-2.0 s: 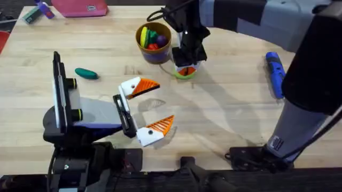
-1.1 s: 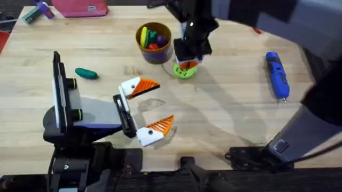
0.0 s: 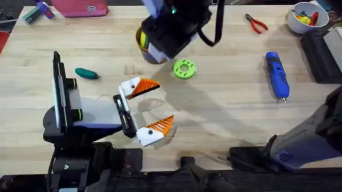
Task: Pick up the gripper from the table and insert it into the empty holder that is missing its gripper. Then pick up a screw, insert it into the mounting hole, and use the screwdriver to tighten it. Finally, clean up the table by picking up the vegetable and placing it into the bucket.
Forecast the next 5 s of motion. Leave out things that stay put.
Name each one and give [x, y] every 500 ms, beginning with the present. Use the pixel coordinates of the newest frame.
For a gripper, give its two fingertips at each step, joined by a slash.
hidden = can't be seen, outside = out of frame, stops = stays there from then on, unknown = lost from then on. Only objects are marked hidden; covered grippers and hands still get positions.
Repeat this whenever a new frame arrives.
right gripper: [161, 59]/[163, 60] [145, 78]/[148, 79] [142, 81]/[144, 82] [138, 83]/[140, 84] [134, 85]/[136, 86] stops

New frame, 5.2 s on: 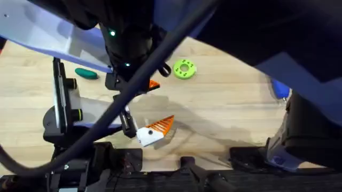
right gripper: [132, 86]/[134, 86] [132, 87]/[134, 86] [132, 87]/[134, 86] [132, 92]/[134, 81] [132, 98]/[134, 75] [131, 100]/[134, 73] [132, 89]/[144, 61] [168, 78]/[190, 60] [227, 67]/[258, 66] [250, 63]/[286, 69] [250, 63]/[286, 70]

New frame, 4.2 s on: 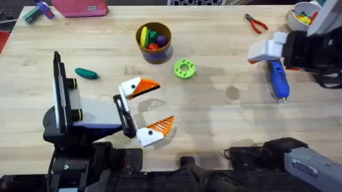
small black screw: [133, 86] [134, 88] [134, 90] [137, 97] [138, 101] stops
left gripper: [160, 86]/[174, 115] [161, 87]/[173, 114] [162, 89]/[172, 112] [164, 95]/[169, 105] [166, 99]/[167, 100] stops
right gripper: [250, 63]/[286, 69] [250, 63]/[286, 69] [250, 63]/[286, 70] [251, 63]/[287, 70] [264, 62]/[301, 72] [268, 63]/[306, 69] [267, 68]/[302, 67] [266, 72]/[298, 69] [265, 72]/[293, 71] [265, 71]/[288, 72] [265, 71]/[283, 73]

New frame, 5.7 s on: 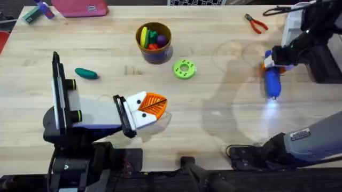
blue electric screwdriver: [272, 74] [287, 23] [252, 15] [217, 6] [183, 5] [155, 24] [133, 36] [119, 39] [108, 44] [106, 49] [108, 50]
right gripper: [263, 70]/[280, 73] [280, 11]/[297, 16] outside outside outside outside [121, 26]/[136, 7] [109, 44]/[122, 17] [101, 59]/[112, 27] [103, 66]/[111, 33] [106, 68]/[113, 35]

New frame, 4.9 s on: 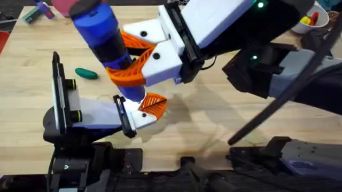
blue electric screwdriver: [108, 50] [107, 51] [106, 52] [106, 52] [107, 54] [108, 56] [104, 47] [98, 32] [91, 16] [136, 28] [203, 38]
right gripper: [106, 68]/[113, 35] [105, 70]/[112, 37] [104, 70]/[111, 38] [104, 71]/[111, 38] [104, 72]/[111, 40] [105, 72]/[111, 41] [94, 57]/[102, 33] [75, 32]/[89, 18] [57, 6]/[75, 3] [108, 14]/[124, 4] [187, 36]/[200, 17]

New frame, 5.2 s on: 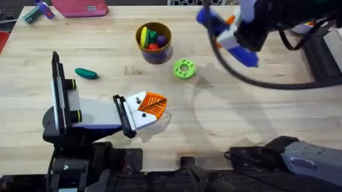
small black screw: [138, 100] [138, 100] [138, 100] [137, 97] [128, 83] [102, 71] [53, 46] hidden hidden hidden hidden
blue electric screwdriver: [228, 38] [230, 51] [231, 65] stops
left gripper: [166, 99]/[167, 100] [166, 99]/[167, 100] [166, 99]/[167, 100] [164, 95]/[168, 103] [156, 82]/[172, 111] [132, 69]/[156, 88] [89, 51]/[127, 59] [76, 52]/[114, 49] [59, 59]/[87, 44] [68, 69]/[87, 48] [80, 78]/[93, 58]
right gripper: [215, 44]/[227, 23] [217, 58]/[226, 41] [220, 73]/[224, 58] [217, 76]/[228, 49] [208, 53]/[235, 36] [210, 31]/[237, 26] [210, 36]/[236, 29] [217, 46]/[241, 35] [219, 44]/[243, 34] stops

